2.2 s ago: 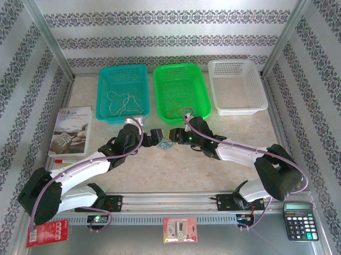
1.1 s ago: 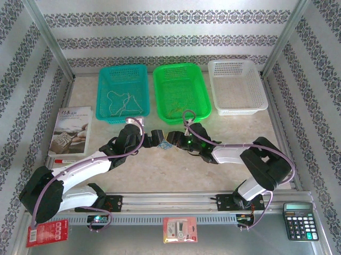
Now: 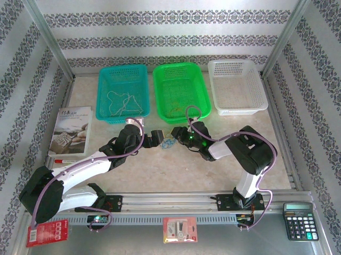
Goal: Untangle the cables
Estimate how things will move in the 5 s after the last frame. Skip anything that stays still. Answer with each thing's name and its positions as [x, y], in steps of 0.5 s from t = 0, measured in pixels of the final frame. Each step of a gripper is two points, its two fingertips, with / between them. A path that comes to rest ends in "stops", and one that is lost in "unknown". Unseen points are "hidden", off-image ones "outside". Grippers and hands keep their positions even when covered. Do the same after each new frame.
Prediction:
robot's left gripper: [145, 133]/[161, 133] [145, 134]/[161, 134] [146, 135]/[162, 135] [145, 134]/[163, 133] [146, 137]/[163, 136] [148, 141]/[164, 142] [145, 138]/[163, 138] [145, 139]/[162, 139] stops

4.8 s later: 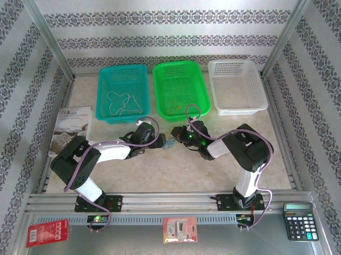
thin yellow cable: [168, 135] [170, 131] [169, 125] [163, 121] [162, 112] [170, 100] [177, 99] [176, 105] stops
thin blue cable: [169, 142] [172, 138] [168, 140] [165, 144] [164, 146] [164, 147] [162, 148] stops
thin blue cable: [168, 143] [172, 139] [169, 141] [166, 146] [164, 149] stops
thin white cable: [172, 141] [173, 139] [170, 140] [167, 141] [166, 142] stops
thin yellow cable: [167, 138] [169, 136] [166, 138] [161, 143] [159, 146] [159, 146] stops
robot's left gripper: [146, 139]/[163, 139] [146, 136]/[162, 136] [151, 132]/[166, 135] [157, 134]/[167, 136] [156, 141]/[164, 143] [155, 138]/[166, 140] [149, 129]/[164, 131] [145, 132]/[161, 132] [141, 129]/[158, 128] [138, 112]/[156, 112] [142, 132]/[156, 132]
robot's right gripper: [171, 131]/[171, 131] [172, 125]/[172, 125] [166, 123]/[166, 123] [162, 121]/[162, 121] [164, 105]/[164, 105] [176, 88]/[176, 88] [179, 89]/[181, 90] [179, 91]/[184, 93] [178, 120]/[184, 122] [185, 135]/[192, 137] [179, 142]/[186, 143]

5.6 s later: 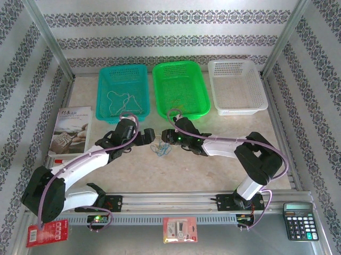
thin blue cable: [160, 147] [160, 147] [160, 147] [161, 139] [164, 137] [164, 135] [161, 135] [160, 124] [165, 113] [174, 103] [192, 87]
thin blue cable: [163, 149] [163, 149] [163, 149] [163, 141] [166, 139] [165, 137] [162, 138] [158, 132] stops
thin yellow cable: [156, 146] [156, 146] [156, 146] [158, 142] [160, 140] [160, 139] stops
robot's left gripper: [135, 136]/[152, 133] [134, 137]/[150, 134] [133, 137]/[150, 134] [136, 136]/[152, 134] [144, 131]/[159, 131] [150, 130]/[164, 131] [158, 129]/[164, 130] [156, 137]/[161, 138] [156, 140]/[159, 141] [156, 143]/[157, 143] [156, 144]/[156, 144]
robot's right gripper: [163, 135]/[169, 135] [162, 134]/[166, 135] [163, 134]/[163, 134] [163, 124]/[163, 124] [160, 122]/[161, 122] [158, 122]/[158, 122] [157, 122]/[157, 122] [165, 98]/[165, 98] [178, 78]/[178, 78] [190, 59]/[190, 59] [219, 36]/[219, 36]

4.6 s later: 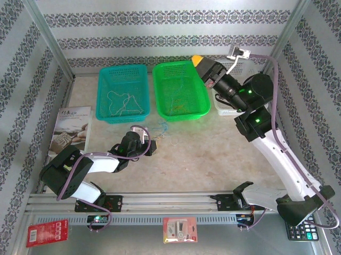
thin blue cable: [175, 101] [197, 83] [250, 44] [220, 61] [223, 66] [224, 83] [226, 92] [229, 96] stops
thin blue cable: [159, 131] [159, 132] [152, 157] [163, 154] [168, 149] stops
robot's left gripper: [156, 143]/[157, 143] [156, 145]/[156, 145] [155, 147]/[155, 147] [154, 144]/[158, 144] [150, 136]/[164, 138] [149, 132]/[163, 133] [149, 133]/[163, 134] [148, 132]/[162, 133] [147, 131]/[161, 132] [135, 134]/[151, 131] [135, 137]/[151, 133]
robot's right gripper: [194, 57]/[194, 57] [228, 27]/[228, 27] outside [248, 13]/[248, 14] [237, 25]/[237, 25] [241, 40]/[241, 40] [236, 61]/[236, 61] [227, 71]/[236, 76] [216, 72]/[224, 77] [174, 128]/[182, 128] [169, 145]/[175, 145]

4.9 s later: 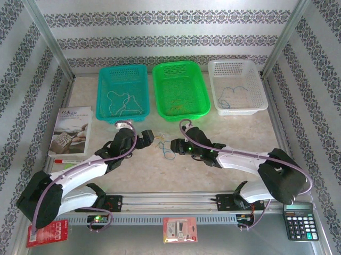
thin blue cable: [168, 149] [168, 149] [168, 150] [167, 149] [167, 150] [167, 149] [168, 146] [169, 139] stops
robot's left gripper: [135, 137]/[151, 133] [135, 137]/[151, 133] [135, 137]/[151, 132] [137, 137]/[152, 133] [145, 139]/[157, 137] [153, 142]/[160, 140] [158, 141]/[158, 141] [154, 141]/[160, 139] [148, 133]/[159, 134] [154, 137]/[163, 139] [160, 142]/[168, 144]
robot's right gripper: [171, 144]/[177, 145] [162, 144]/[167, 144] [162, 145]/[164, 146] [163, 142]/[163, 142] [163, 142]/[163, 143] [163, 142]/[164, 142] [165, 137]/[166, 137] [168, 130]/[168, 130] [169, 130]/[169, 130] [168, 130]/[168, 130] [165, 129]/[165, 129]

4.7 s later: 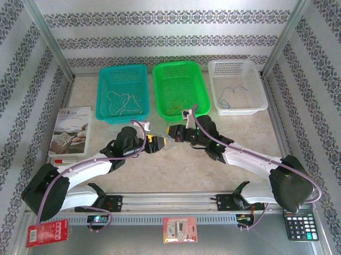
thin blue cable: [169, 137] [167, 137] [171, 131] [183, 117] [193, 108] [205, 99] [217, 90] [225, 88] [224, 96] stops
robot's left gripper: [157, 138]/[165, 140] [161, 142]/[169, 144] [166, 145]/[166, 145] [163, 141]/[163, 141] [157, 142]/[164, 143] [151, 140]/[162, 141] [145, 139]/[159, 140] [143, 138]/[158, 139] [143, 139]/[157, 139] [143, 139]/[157, 140] [139, 137]/[155, 136]
robot's right gripper: [167, 130]/[167, 130] [165, 130]/[165, 130] [173, 118]/[173, 118] [207, 83]/[207, 83] [215, 69]/[215, 69] [232, 47]/[232, 47] [232, 48]/[233, 48] [238, 51]/[238, 51] [235, 76]/[235, 77] [229, 73]/[240, 78] [209, 84]/[218, 88]

